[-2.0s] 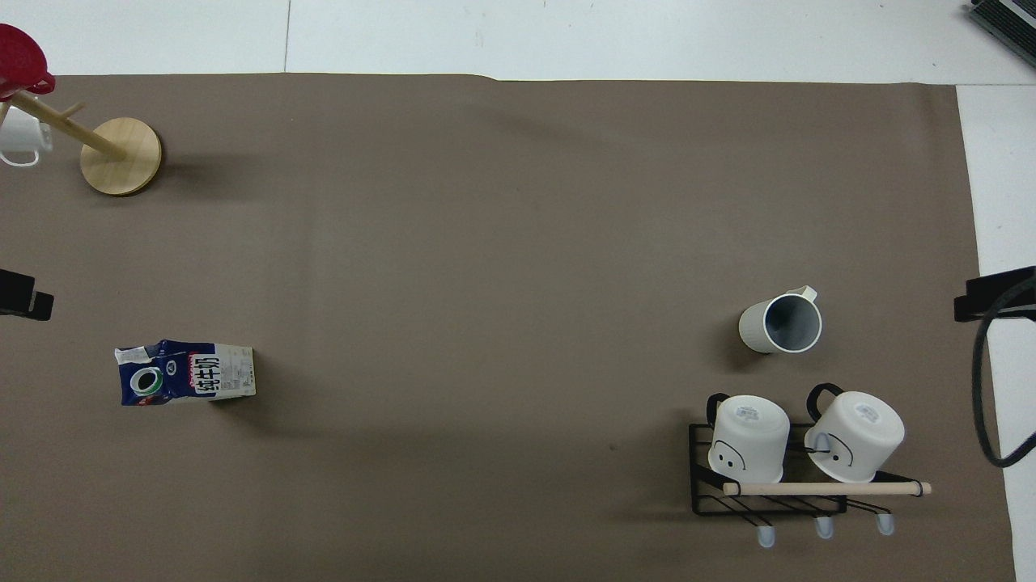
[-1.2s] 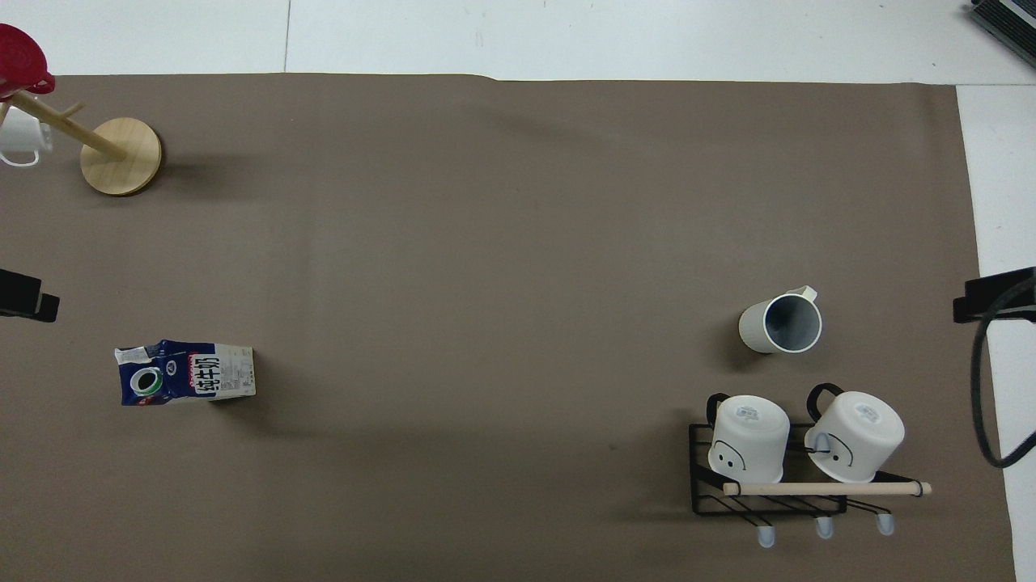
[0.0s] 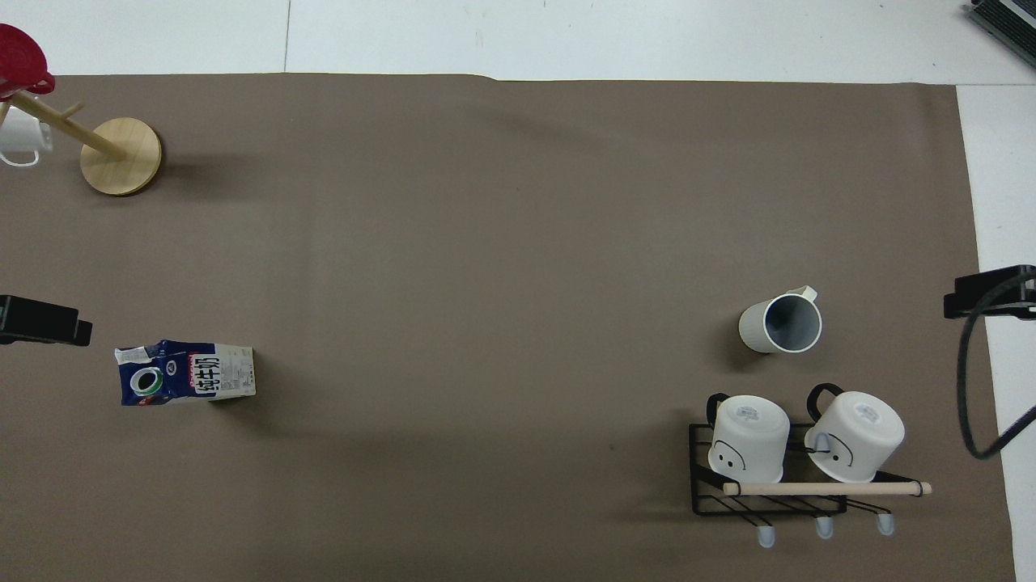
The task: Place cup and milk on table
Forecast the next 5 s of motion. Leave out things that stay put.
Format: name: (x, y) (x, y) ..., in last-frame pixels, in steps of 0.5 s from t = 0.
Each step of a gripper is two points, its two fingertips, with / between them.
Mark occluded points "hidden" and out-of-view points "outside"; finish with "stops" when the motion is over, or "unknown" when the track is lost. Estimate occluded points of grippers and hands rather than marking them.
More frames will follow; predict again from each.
white cup with grey interior: (782, 322) (782, 322) (782, 322) (782, 322) (782, 322) (782, 322) (782, 317) (775, 293) hidden hidden hidden
robot's left gripper: (79, 333)/outside (78, 335)/outside (78, 336)/outside (79, 336)/outside (80, 337)/outside (92, 344)/(1, 343) (127, 351)/(43, 351) (145, 361)/(65, 361) (169, 367)/(94, 367) (193, 371)/(124, 372) (184, 370)/(142, 370)
robot's right gripper: outside/(953, 307) (958, 301)/(871, 292) (831, 300)/(760, 297) (788, 311)/(725, 314) (778, 323)/(719, 327) (766, 328)/(730, 331) (750, 324)/(747, 324) (745, 289)/(743, 289) (704, 286)/(701, 286) (609, 308)/(606, 307) (545, 331)/(543, 331)

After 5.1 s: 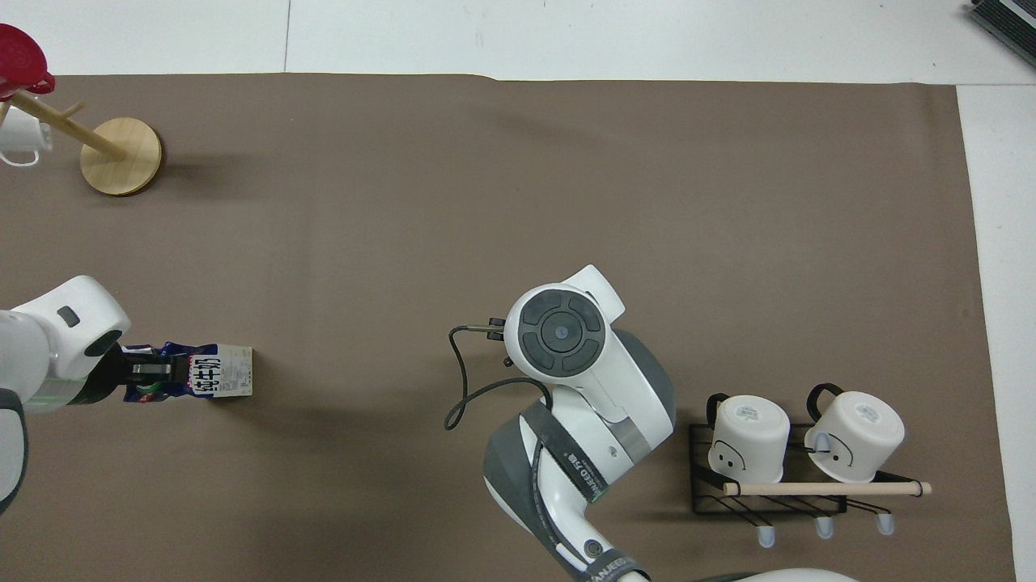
blue and white milk carton: (185, 372) (177, 364) (172, 357) (211, 363) (298, 373) (371, 377) (422, 356) (432, 352) stops
robot's left gripper: (180, 369)/(147, 370) (175, 365)/(145, 365) (160, 352)/(129, 352) (197, 357)/(165, 357) (305, 372)/(274, 375) (376, 379)/(344, 382) (425, 354)/(396, 357) (445, 349)/(397, 355) (437, 356)/(363, 365) (313, 340)/(230, 340) (140, 315)/(45, 309)
robot's right gripper: (535, 336)/(532, 336) (516, 346)/(513, 346) (530, 346)/(505, 343) (546, 329)/(484, 320) (630, 302)/(561, 290) (771, 282)/(696, 270) (901, 279)/(821, 268) (983, 278)/(897, 267) outside/(997, 279) outside/(984, 292) outside/(965, 305)

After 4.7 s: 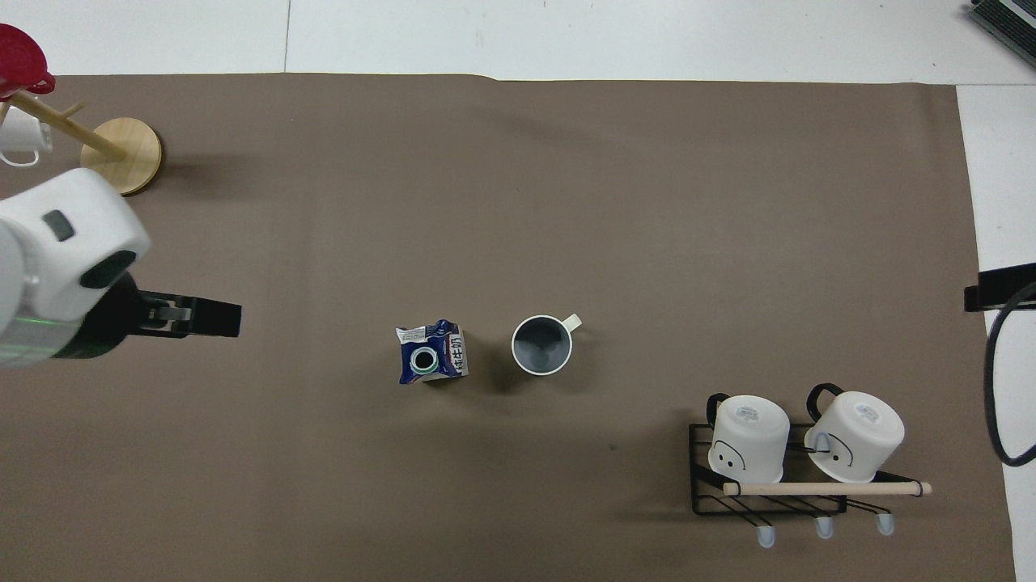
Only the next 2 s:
robot's left gripper: (232, 322)/(142, 318) (106, 315)/(10, 310) (101, 317)/(5, 312) stops

